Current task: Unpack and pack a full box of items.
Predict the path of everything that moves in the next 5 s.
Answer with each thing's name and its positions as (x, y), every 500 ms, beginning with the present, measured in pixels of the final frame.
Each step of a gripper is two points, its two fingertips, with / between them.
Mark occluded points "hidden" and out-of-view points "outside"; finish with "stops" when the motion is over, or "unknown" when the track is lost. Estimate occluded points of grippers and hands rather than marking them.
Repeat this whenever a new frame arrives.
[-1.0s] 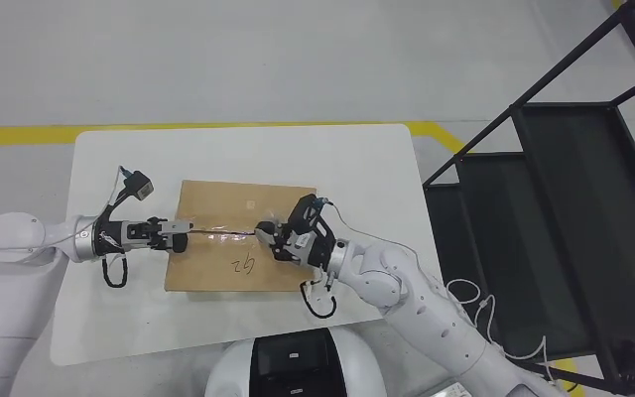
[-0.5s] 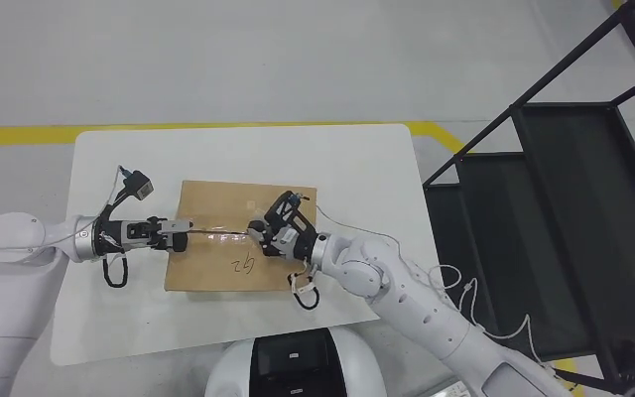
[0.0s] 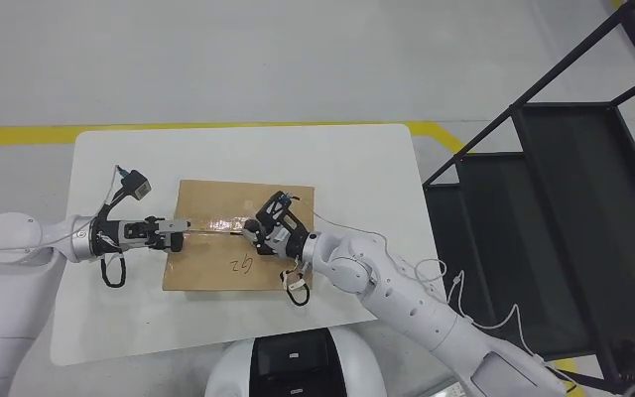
clear tape strip: (273, 222) (271, 215) (261, 217) (253, 221) (248, 222) (245, 223) (245, 223) (244, 221) (242, 224) stops
robot's left gripper: (188, 238)/(187, 224) (188, 239)/(187, 226) (175, 219)/(162, 203) (109, 174)/(52, 150) (108, 180)/(54, 156) (112, 185)/(60, 161) (116, 187)/(67, 162) (121, 186)/(76, 161) (112, 186)/(63, 162) (113, 186)/(64, 162) (104, 187)/(51, 164)
robot's right gripper: (239, 233)/(245, 226) (229, 247)/(267, 194) (217, 263)/(251, 206) (198, 279)/(230, 221) (185, 288)/(216, 230) (178, 266)/(215, 210) (179, 275)/(215, 211) (193, 252)/(231, 200) (166, 270)/(201, 215) (160, 281)/(192, 221) (150, 288)/(184, 230)

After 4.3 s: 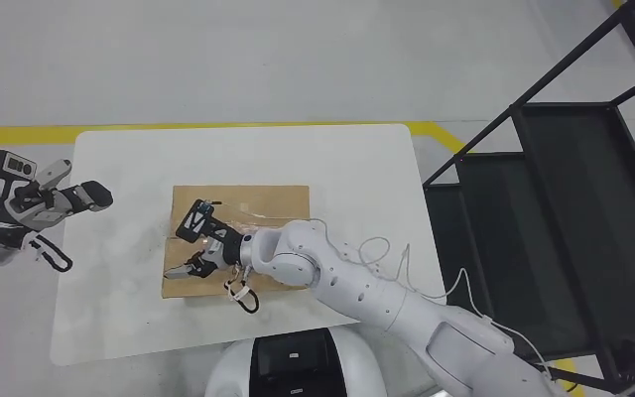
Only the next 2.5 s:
robot's left gripper: (111, 187)/(62, 163) (111, 186)/(60, 163) (101, 188)/(47, 166) (100, 189)/(46, 166) (111, 191)/(62, 168) (115, 191)/(69, 169)
robot's right gripper: (165, 278)/(198, 222) (156, 282)/(190, 223) (134, 285)/(170, 224) (148, 274)/(186, 221) (180, 273)/(216, 222) (183, 266)/(219, 209)

